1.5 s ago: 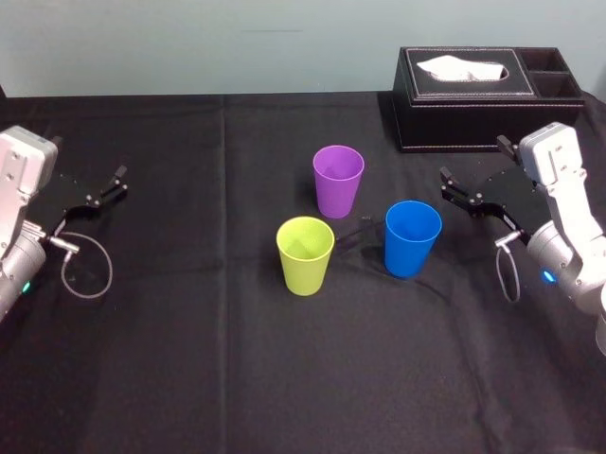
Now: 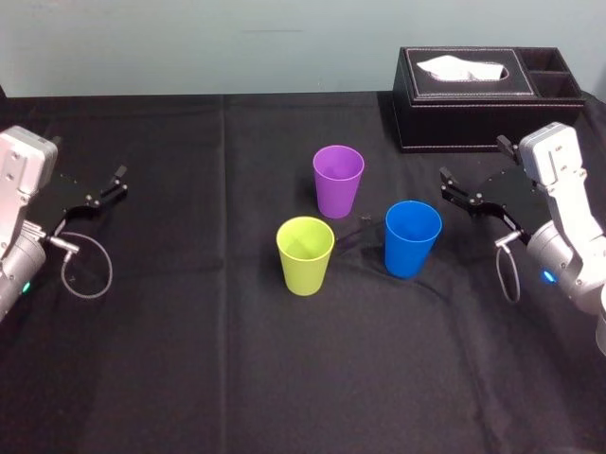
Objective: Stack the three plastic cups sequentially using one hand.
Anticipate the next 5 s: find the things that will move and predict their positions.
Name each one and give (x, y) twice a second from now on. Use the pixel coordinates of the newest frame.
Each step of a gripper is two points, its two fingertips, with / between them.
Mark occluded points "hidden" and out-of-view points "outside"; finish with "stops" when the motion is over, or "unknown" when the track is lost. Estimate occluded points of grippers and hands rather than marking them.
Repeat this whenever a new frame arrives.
right gripper: (442, 170)/(499, 139) (452, 182)/(507, 147) (461, 195)/(516, 155) (456, 240)/(509, 202) (432, 276)/(482, 244) (410, 272)/(458, 240) (396, 268)/(444, 236) (390, 263)/(437, 234) (384, 258)/(432, 230) (380, 254)/(429, 229) (380, 254)/(426, 229)

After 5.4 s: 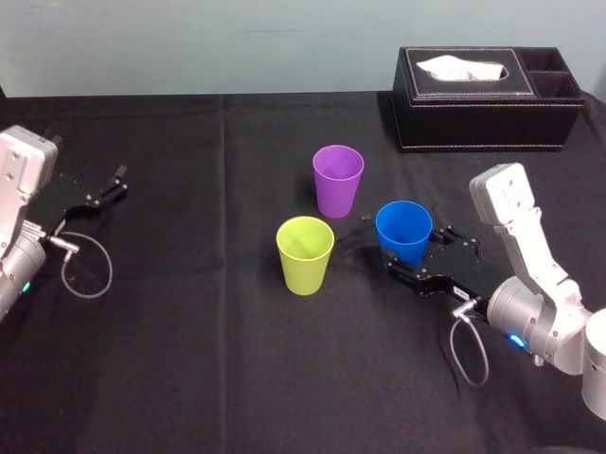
blue plastic cup: (402, 237) (405, 211) (408, 185) (386, 153) (365, 132) (356, 128) (348, 130) (347, 136) (345, 142) (343, 150) (340, 165)
right gripper: (383, 253)/(420, 233) (386, 227)/(425, 208) (389, 201)/(429, 184) (368, 168)/(406, 148) (347, 145)/(384, 125) (338, 141)/(374, 121) (331, 143)/(365, 123) (330, 149)/(364, 129) (329, 156)/(363, 136) (327, 161)/(362, 140) (324, 163)/(365, 138)

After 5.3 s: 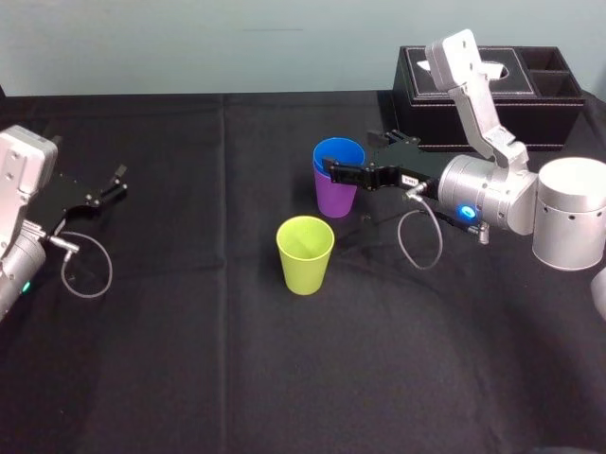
right gripper: (323, 164)/(367, 136) (323, 164)/(367, 136) (326, 156)/(370, 129) (339, 162)/(381, 130) (361, 195)/(396, 154) (369, 244)/(399, 197) (364, 278)/(390, 229) (350, 286)/(377, 239) (338, 286)/(362, 239) (325, 286)/(347, 237) (315, 286)/(337, 238)

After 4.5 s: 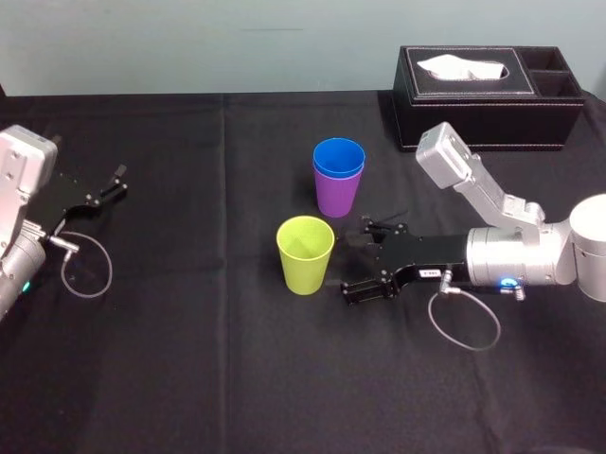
right gripper: (325, 286)/(347, 237) (315, 286)/(337, 238) (307, 286)/(329, 238) (301, 286)/(323, 237) (297, 287)/(319, 238) (293, 286)/(315, 238) (292, 286)/(314, 237) (291, 285)/(313, 238) (291, 284)/(312, 239) (293, 279)/(310, 246) (293, 280)/(310, 246)

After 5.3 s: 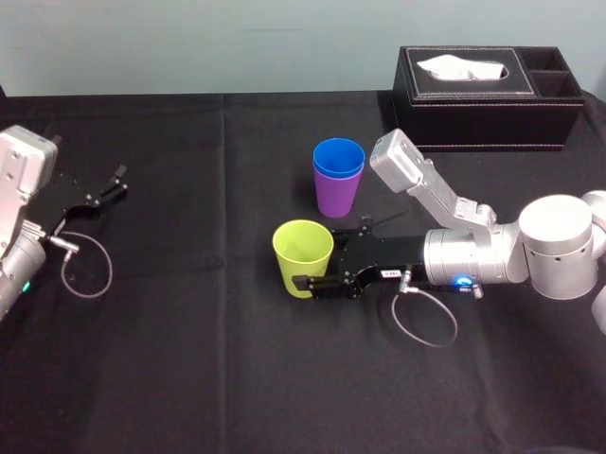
lime green plastic cup: (303, 257) (306, 244) (309, 227) (315, 204) (322, 179) (330, 151) (336, 138) (341, 128) (346, 120) (349, 115) (348, 115)
right gripper: (293, 281)/(310, 247) (295, 268)/(312, 234) (297, 251)/(316, 217) (302, 228)/(321, 194) (308, 203)/(328, 170) (315, 175)/(336, 143) (321, 161)/(342, 129) (325, 150)/(348, 120) (330, 141)/(353, 111) (333, 136)/(355, 106) (332, 135)/(355, 106)

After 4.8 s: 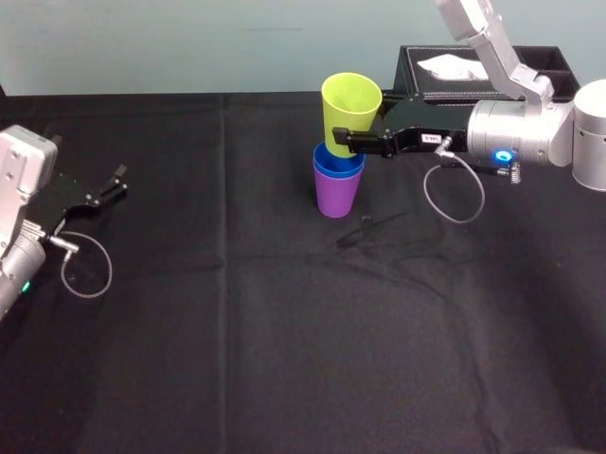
lime green plastic cup: (349, 113) (347, 116) (346, 120) (345, 123) (344, 127) (342, 132) (341, 138) (338, 149) (338, 161) (338, 166) (338, 167)
right gripper: (333, 134)/(356, 105) (330, 137)/(354, 108) (330, 141)/(354, 111) (330, 143)/(353, 115) (328, 148)/(351, 119) (327, 153)/(349, 124) (326, 159)/(348, 130) (325, 163)/(349, 131) (324, 166)/(352, 129) (332, 156)/(367, 119) (346, 138)/(389, 102)

